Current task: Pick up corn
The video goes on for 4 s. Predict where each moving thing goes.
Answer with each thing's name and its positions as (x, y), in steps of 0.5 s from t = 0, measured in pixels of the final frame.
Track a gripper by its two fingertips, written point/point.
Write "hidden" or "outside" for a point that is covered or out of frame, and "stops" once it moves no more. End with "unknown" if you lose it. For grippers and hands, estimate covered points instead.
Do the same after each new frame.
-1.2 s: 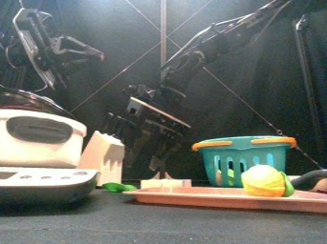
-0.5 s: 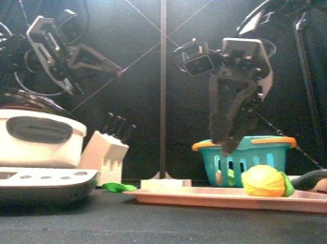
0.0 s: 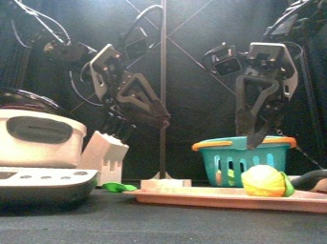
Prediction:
yellow toy corn with green husk: (267, 181) (267, 181) (267, 181) (267, 181) (267, 181) (267, 182) (266, 182) (264, 182) (259, 183)
left gripper: (169, 120)/(166, 126) (218, 111)/(203, 140) (242, 133)/(218, 161) (267, 154)/(233, 182) (280, 169)/(243, 193) (288, 176)/(248, 195) (287, 181)/(249, 195) (282, 184)/(247, 195) (273, 189)/(240, 195)
right gripper: (242, 139)/(251, 149) (248, 138)/(263, 147) (252, 139)/(267, 149) (256, 141)/(270, 151) (258, 142)/(272, 152) stops

